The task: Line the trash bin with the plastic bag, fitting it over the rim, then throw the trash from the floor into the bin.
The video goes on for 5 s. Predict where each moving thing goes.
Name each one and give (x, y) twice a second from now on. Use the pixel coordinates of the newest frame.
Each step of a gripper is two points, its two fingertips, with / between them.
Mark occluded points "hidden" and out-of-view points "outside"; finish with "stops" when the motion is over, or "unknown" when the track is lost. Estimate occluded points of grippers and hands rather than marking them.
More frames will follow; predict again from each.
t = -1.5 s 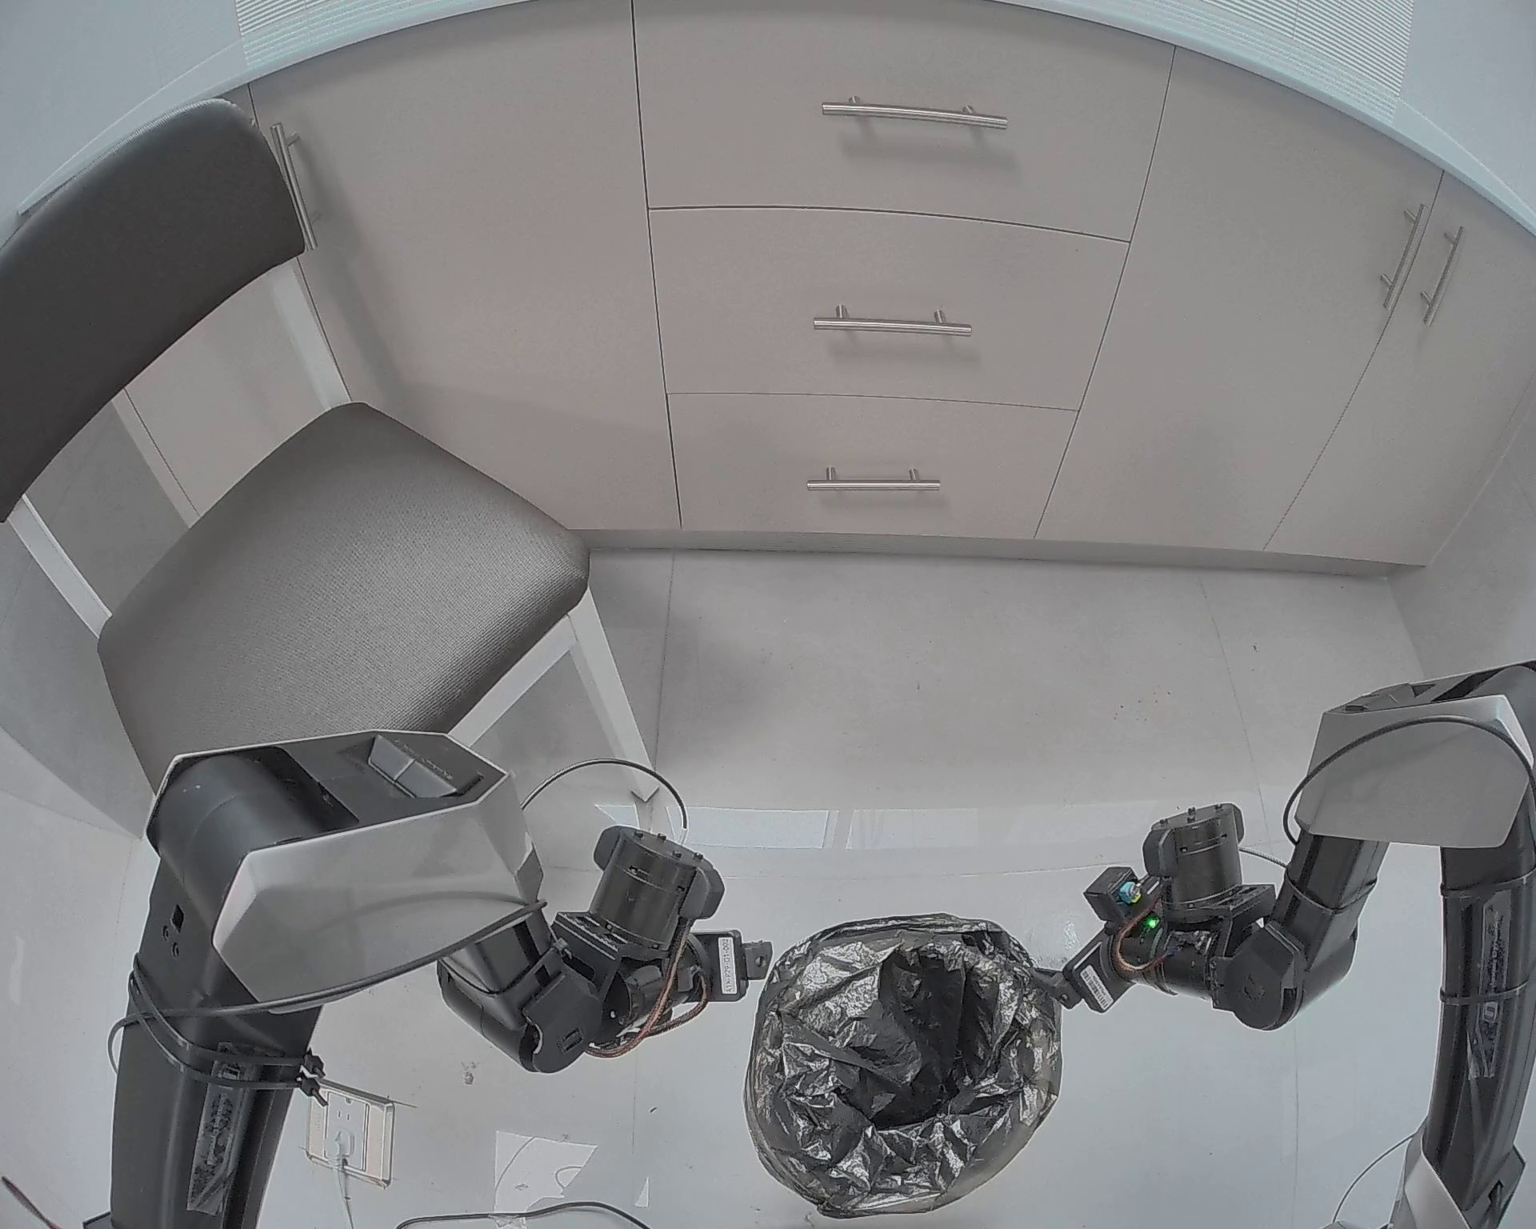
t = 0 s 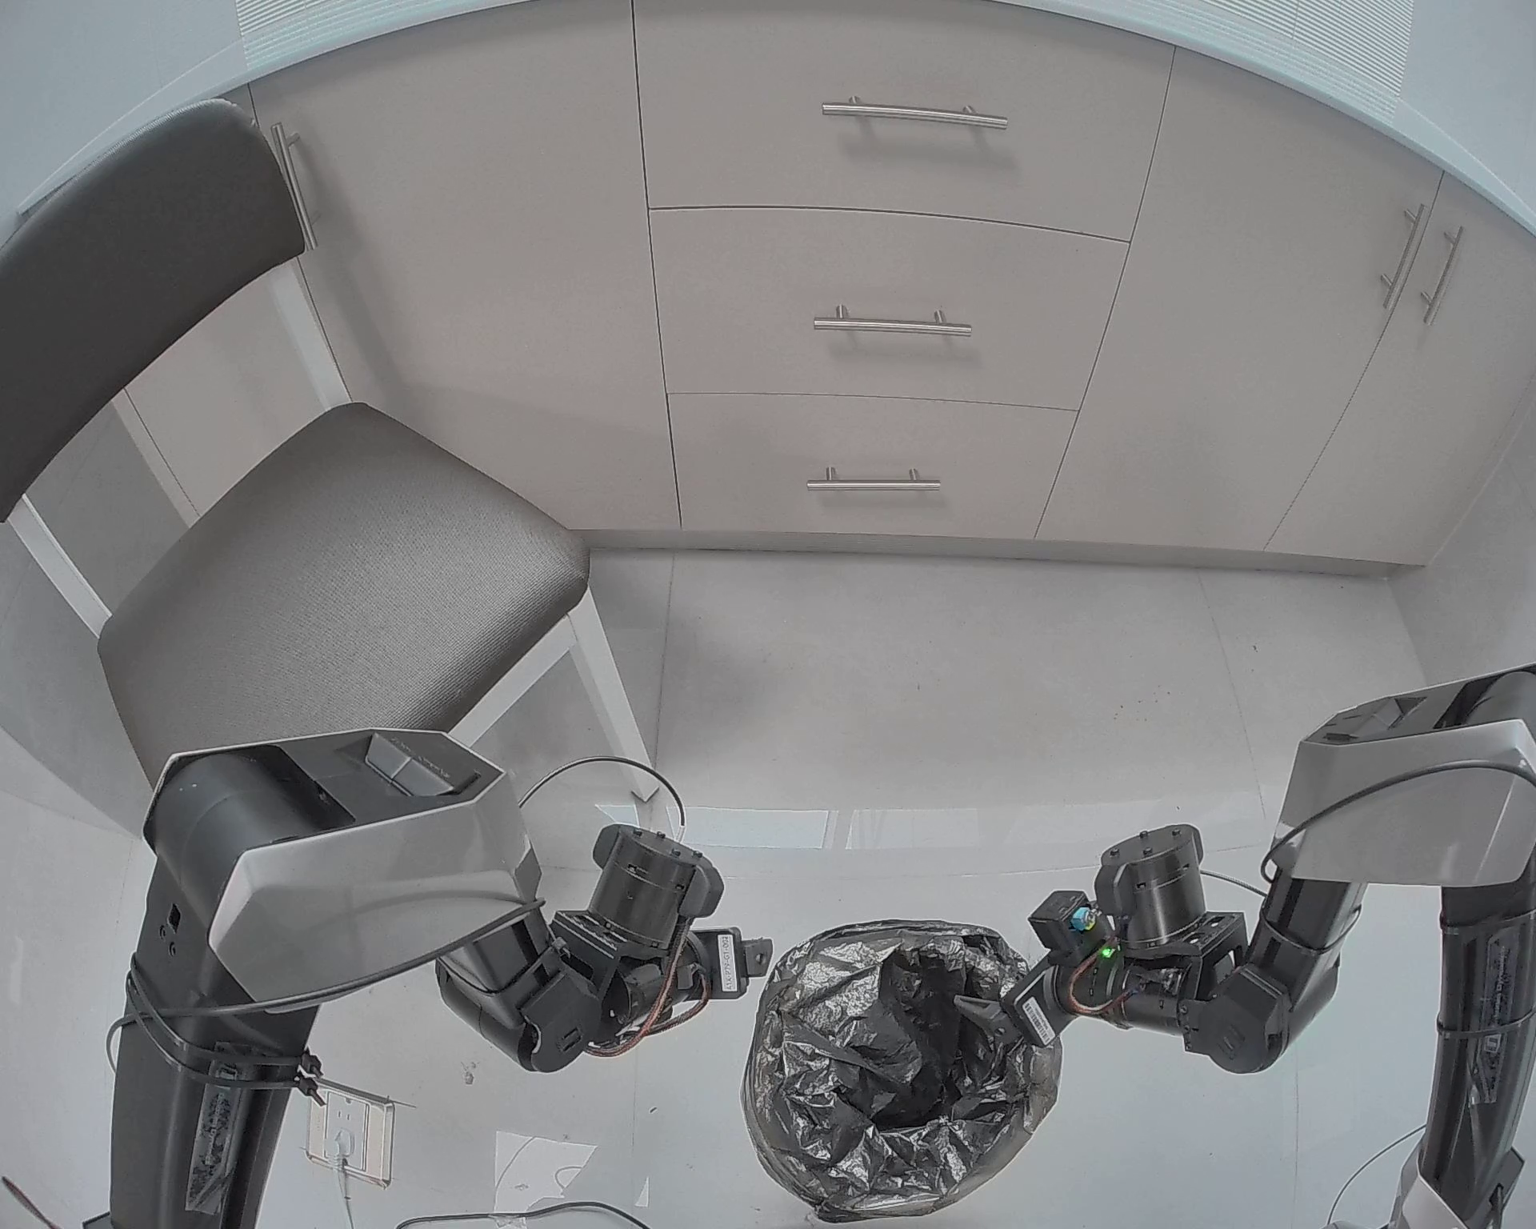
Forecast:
black plastic trash bag: (902, 1068) (906, 1062) (909, 1055) (919, 1035) (929, 1022) stops
round trash bin: (902, 1068) (906, 1062) (909, 1055) (919, 1035) (929, 1022) stops
robot's left gripper: (654, 947)/(765, 943) (654, 947)/(765, 943) (656, 939)/(767, 931) (657, 937)/(768, 929) (661, 921)/(771, 910) (698, 928)/(819, 924) (751, 958)/(870, 978) (776, 986)/(890, 1015) (748, 973)/(857, 1008) (733, 973)/(842, 1011) (753, 974)/(873, 987)
robot's right gripper: (969, 999)/(1051, 919) (967, 997)/(1049, 926) (975, 970)/(1063, 906) (988, 939)/(1081, 880) (989, 910)/(1085, 855) (960, 945)/(1053, 877) (948, 848)/(1052, 803) (950, 830)/(1054, 789) stops

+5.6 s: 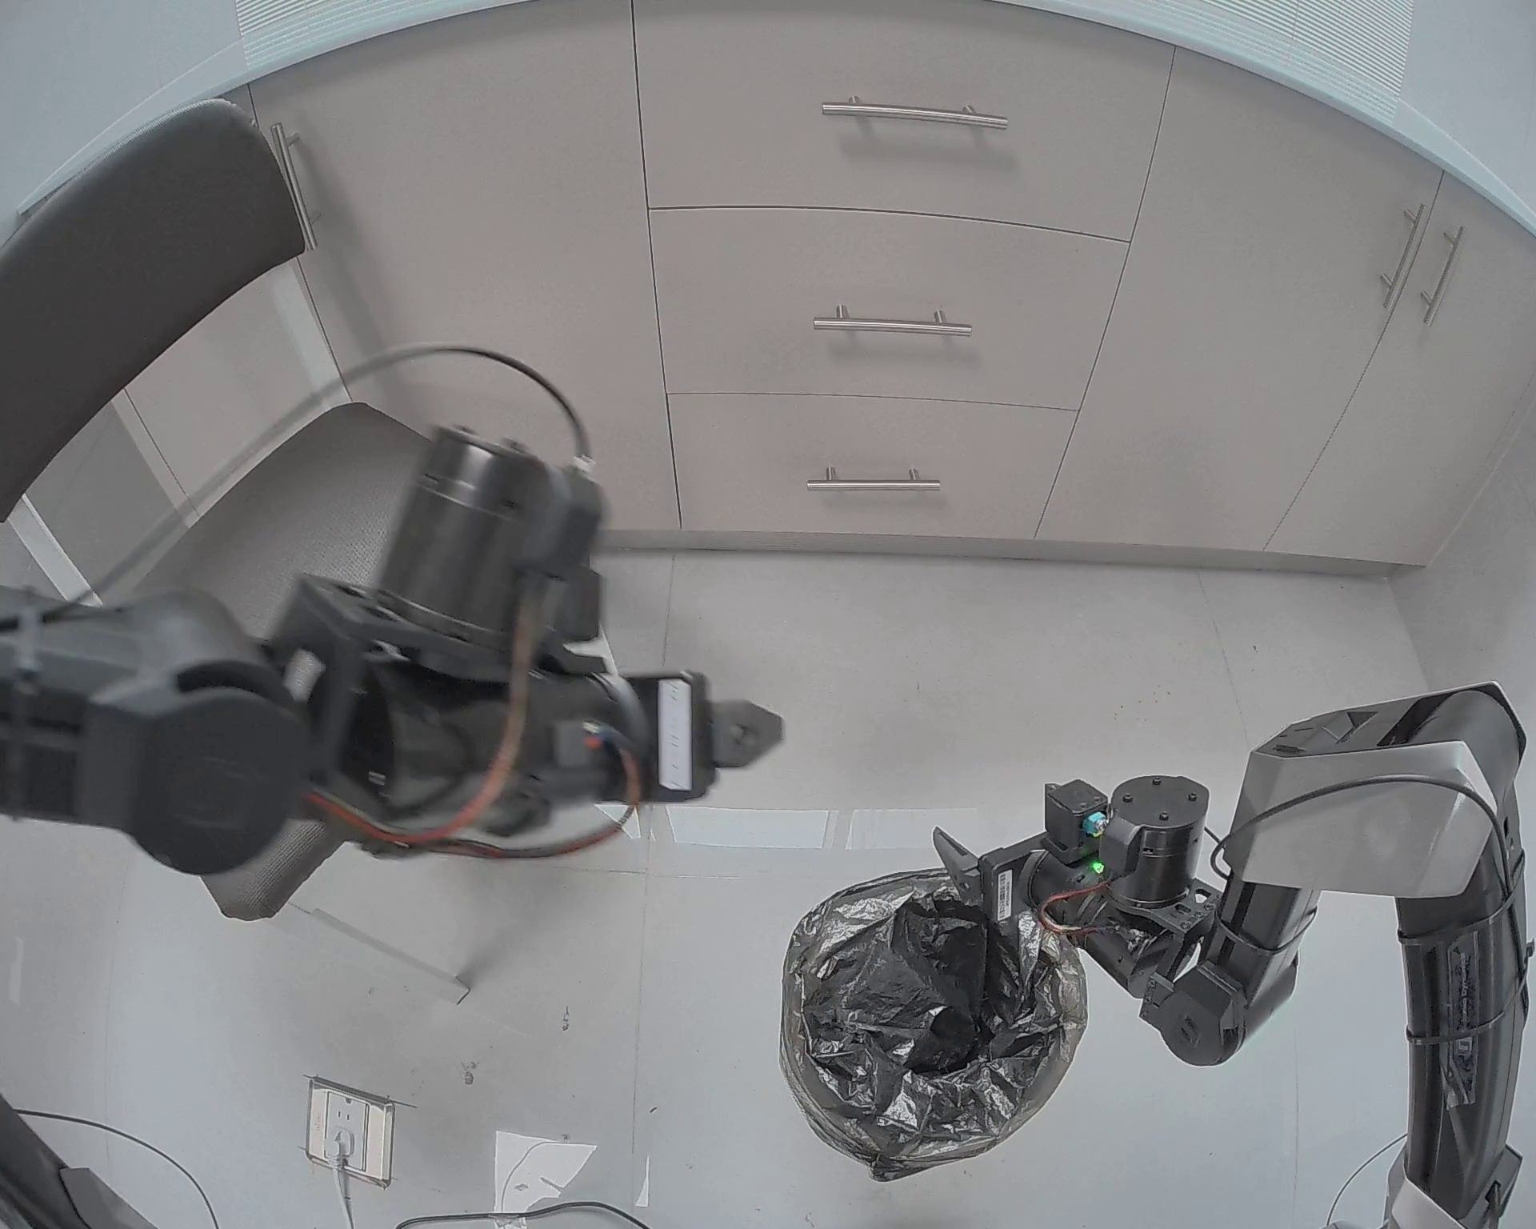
robot's left gripper: (606, 735)/(770, 730) (73, 636)/(179, 598) outside/(29, 951) outside/(86, 1011) (67, 1033)/(180, 1092) stops
robot's right gripper: (946, 831)/(1050, 791) (951, 811)/(1057, 772) (955, 797)/(1063, 759) (955, 795)/(1062, 757) (950, 803)/(1058, 764) (950, 805)/(1058, 767) (971, 694)/(1078, 679) (980, 556)/(1083, 546) (1002, 769)/(1087, 734) (1043, 942)/(1117, 900) (1045, 962)/(1120, 924)

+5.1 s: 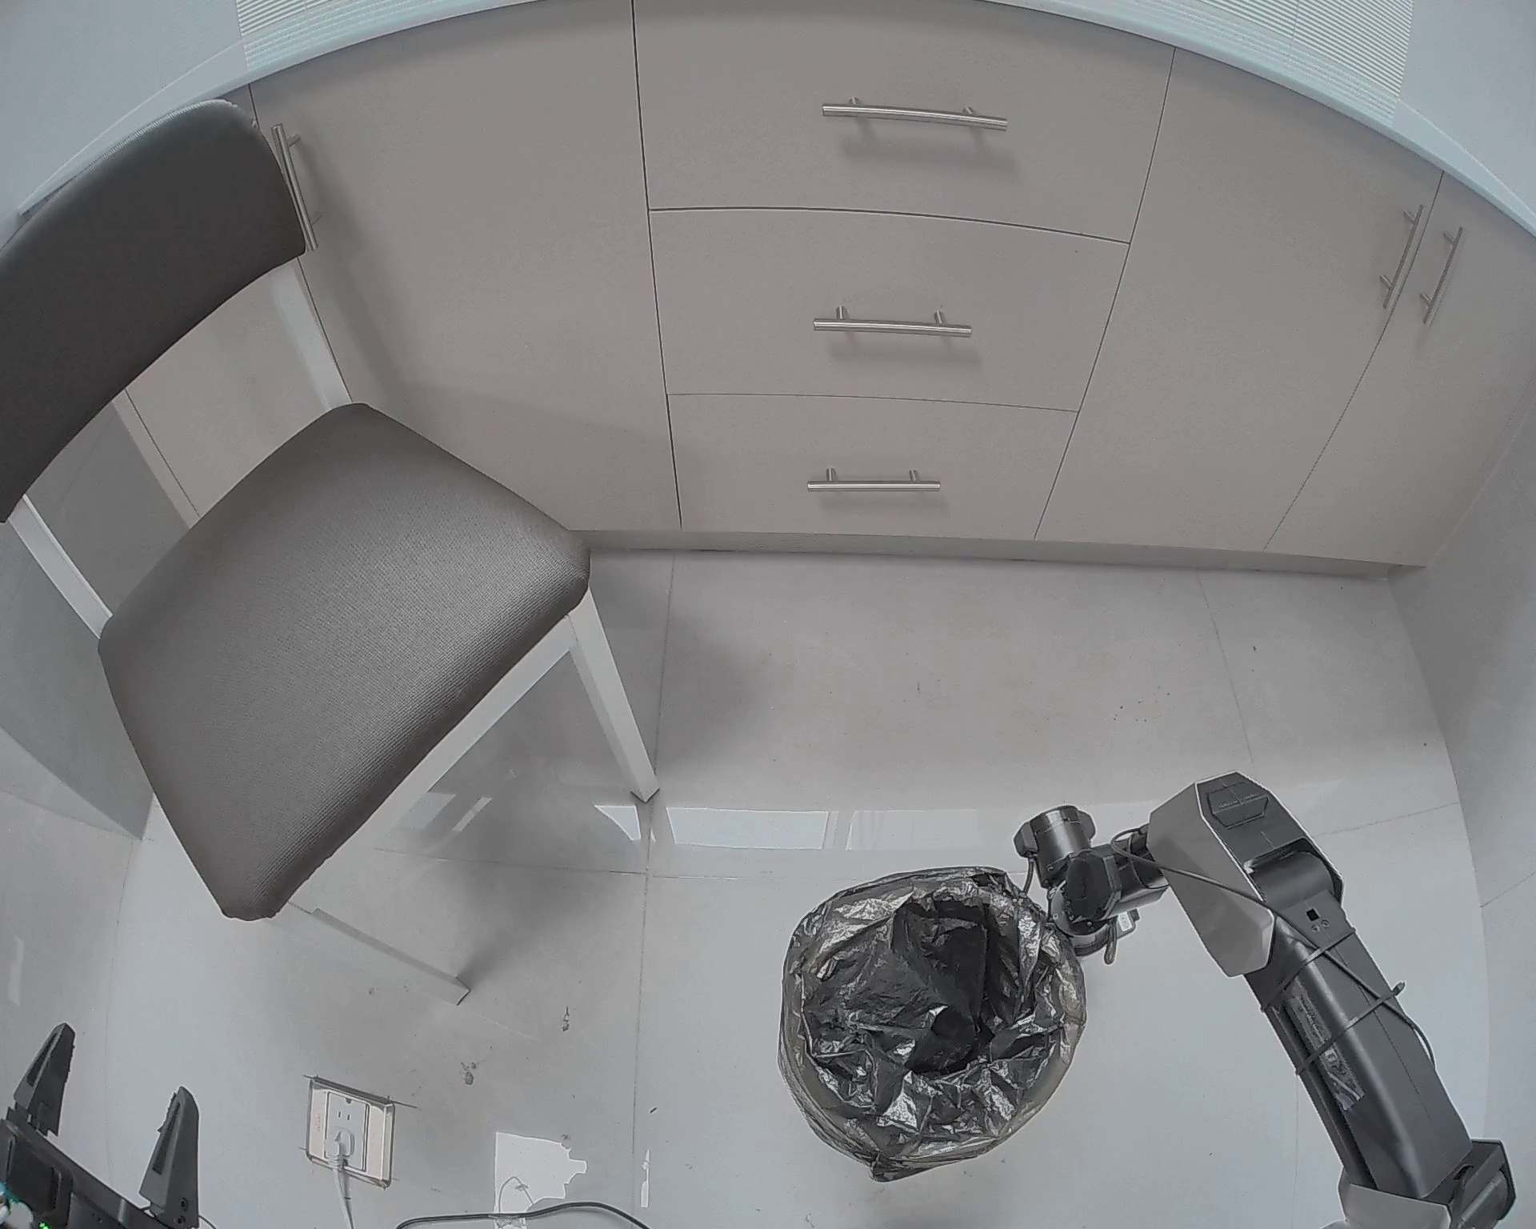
crumpled white paper: hidden hidden hidden hidden (1157, 720) (1120, 743) (1020, 895) (941, 983) (941, 1003) (941, 1008) (923, 1016)
robot's right gripper: (1047, 962)/(1122, 925) (1054, 960)/(1129, 925) (1087, 946)/(1099, 941) (1092, 886)/(1105, 881) (1156, 729)/(1171, 722) (1143, 713)/(1160, 703) (1035, 884)/(1057, 871) (948, 967)/(967, 956) (953, 987)/(971, 976) (954, 993)/(972, 982) (906, 1022)/(1017, 953)

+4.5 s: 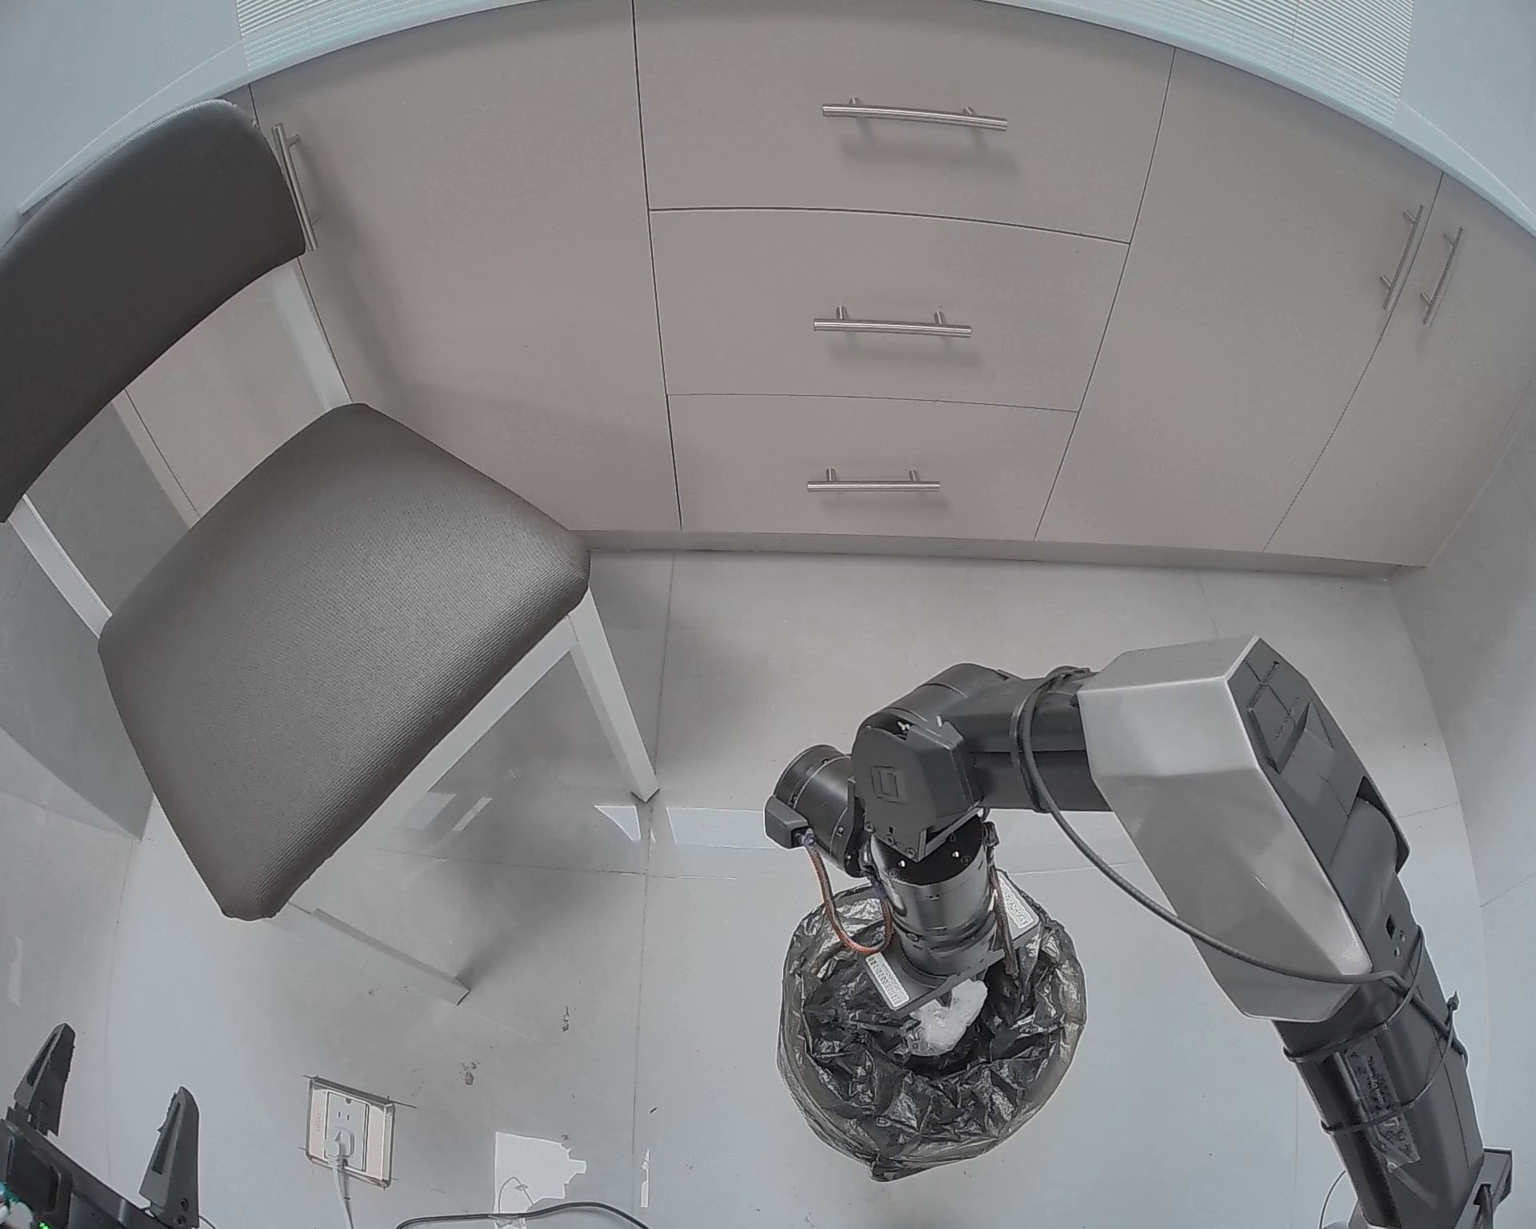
crumpled white paper: (941, 1008) (923, 1016) (914, 1035) (914, 1035) (914, 1035) (914, 1035) (914, 1035) (914, 1035) (914, 1035) (914, 1035) hidden
robot's right gripper: (954, 993)/(972, 982) (906, 1022)/(1017, 953) (902, 1024)/(1013, 955) (951, 993)/(955, 990) (983, 924)/(988, 921) (1151, 816)/(1157, 812) (1001, 895)/(1006, 892) (925, 963)/(930, 961) (947, 1010)/(951, 1008) (951, 1032)/(955, 1030) (947, 1028)/(951, 1026)

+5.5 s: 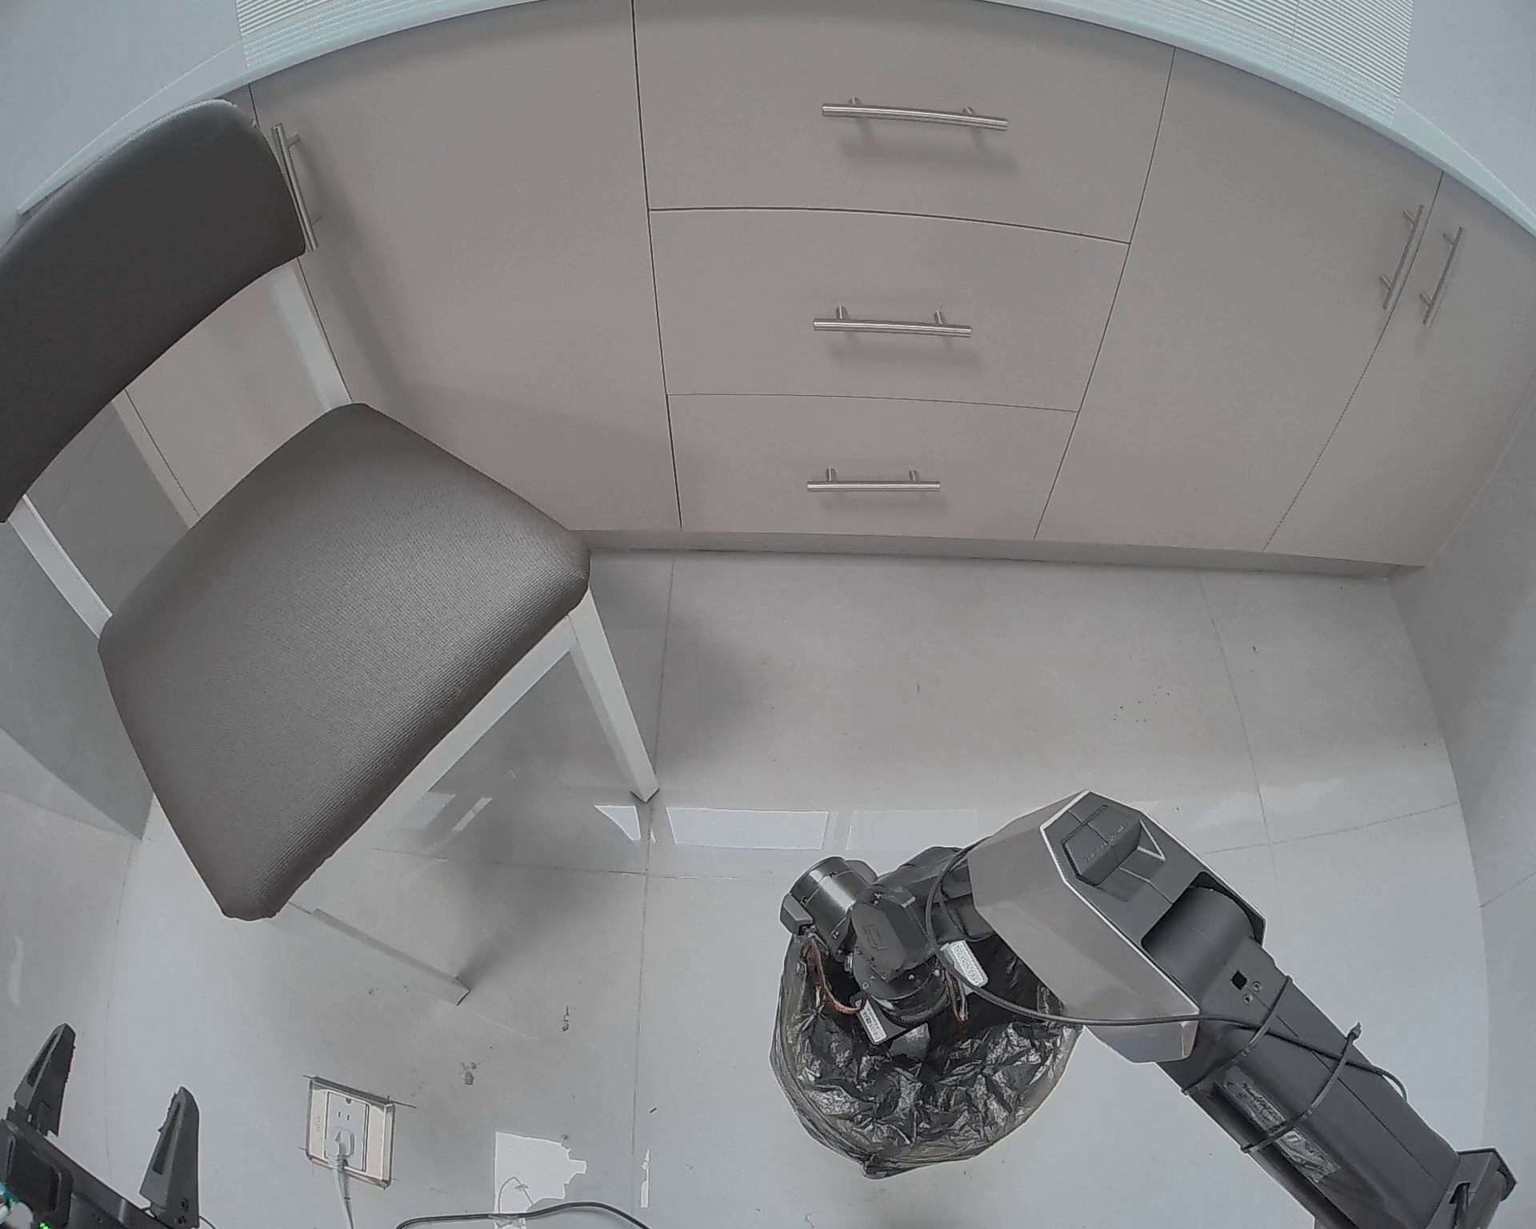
robot's right gripper: (933, 1005)/(936, 1003) (942, 1006)/(946, 1003) (966, 982)/(970, 979) (1041, 924)/(1046, 921) (1265, 797)/(1270, 793) outside outside outside stops

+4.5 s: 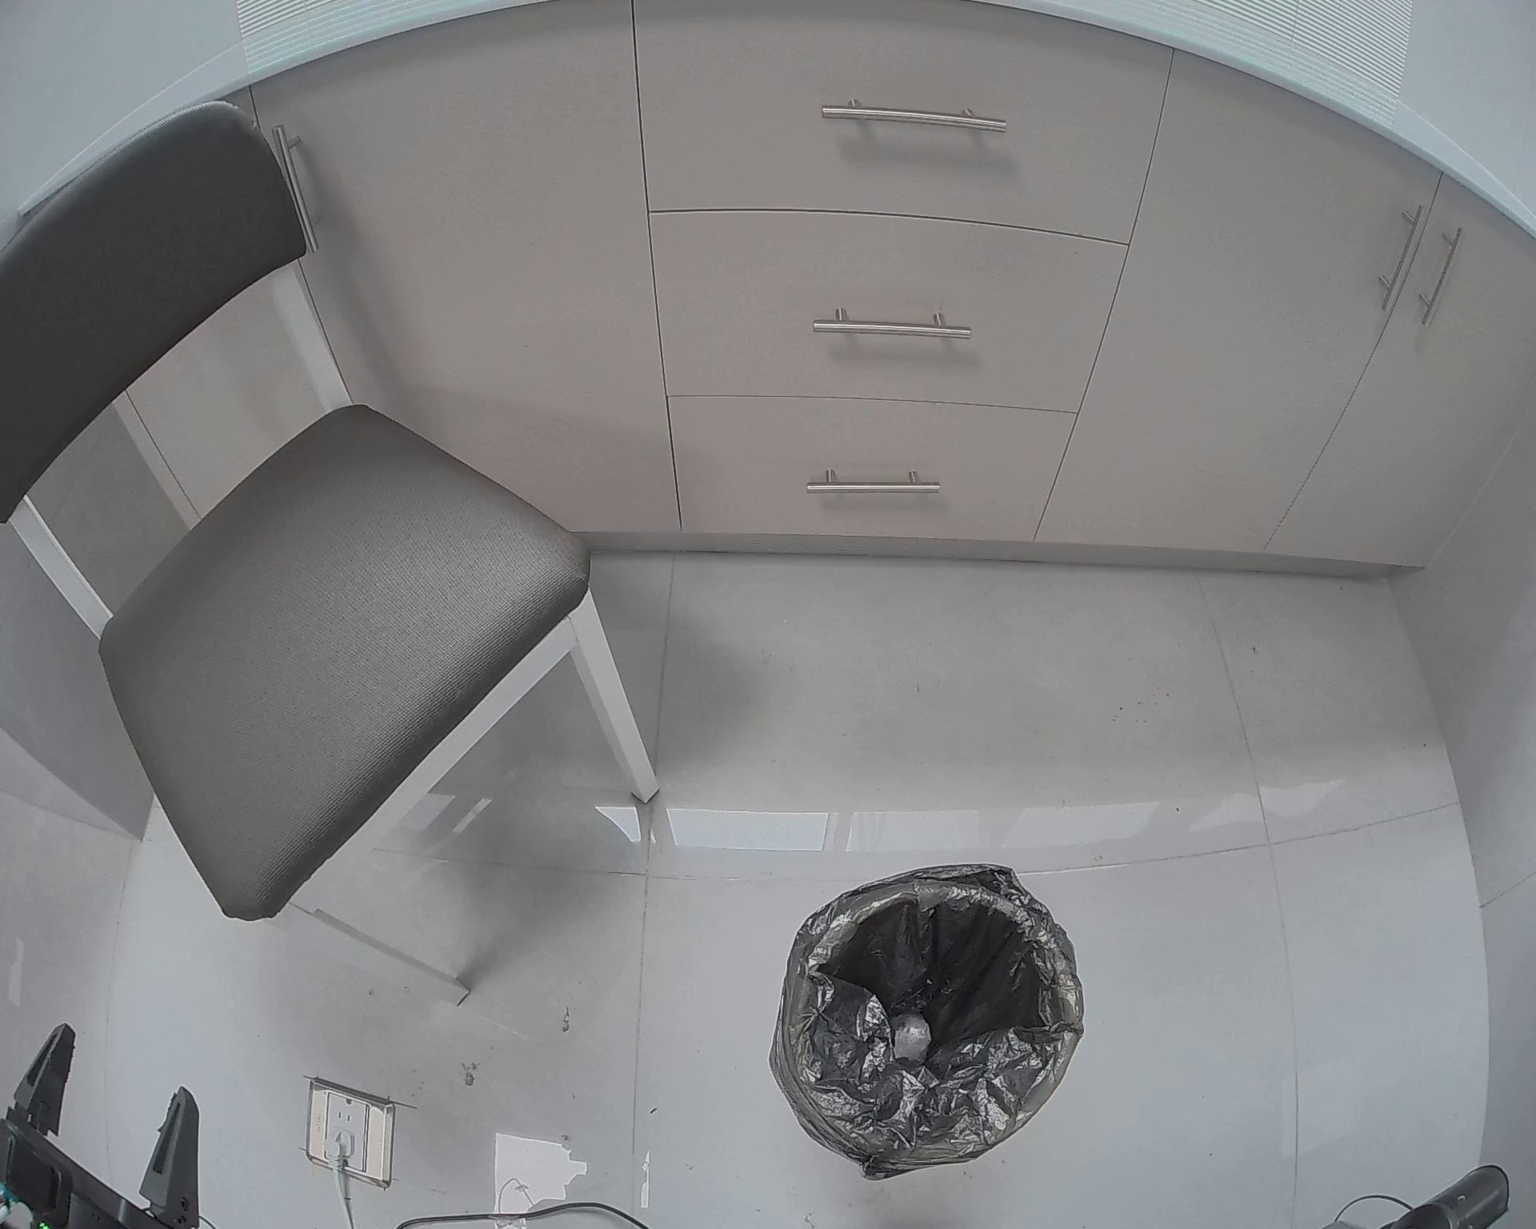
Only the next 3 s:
robot's right gripper: outside outside outside outside (1534, 978)/outside (1504, 994)/(1507, 992) (1474, 1021)/(1478, 1019)

